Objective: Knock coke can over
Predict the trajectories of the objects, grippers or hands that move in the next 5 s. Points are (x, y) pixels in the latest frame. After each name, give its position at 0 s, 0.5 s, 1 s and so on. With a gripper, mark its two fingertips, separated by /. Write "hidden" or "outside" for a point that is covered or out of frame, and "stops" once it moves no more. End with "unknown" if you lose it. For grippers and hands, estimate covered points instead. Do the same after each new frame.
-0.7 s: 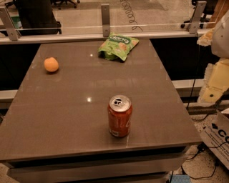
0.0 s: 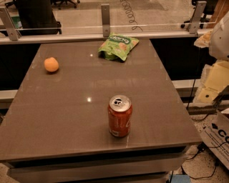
red coke can: (120, 116) (120, 116) (120, 116) (120, 116) (120, 116) (120, 116) (114, 113) (102, 109) (84, 104) (69, 103) (67, 104)
robot gripper: (198, 104)/(195, 44) (178, 115)/(178, 58) (162, 124)/(163, 69) (148, 128)/(150, 76) (136, 130)/(138, 79) (125, 133)/(127, 82) (111, 130)/(114, 81) (98, 122)/(101, 74) (83, 108)/(87, 60) (76, 99)/(78, 51) (91, 100)/(91, 53)

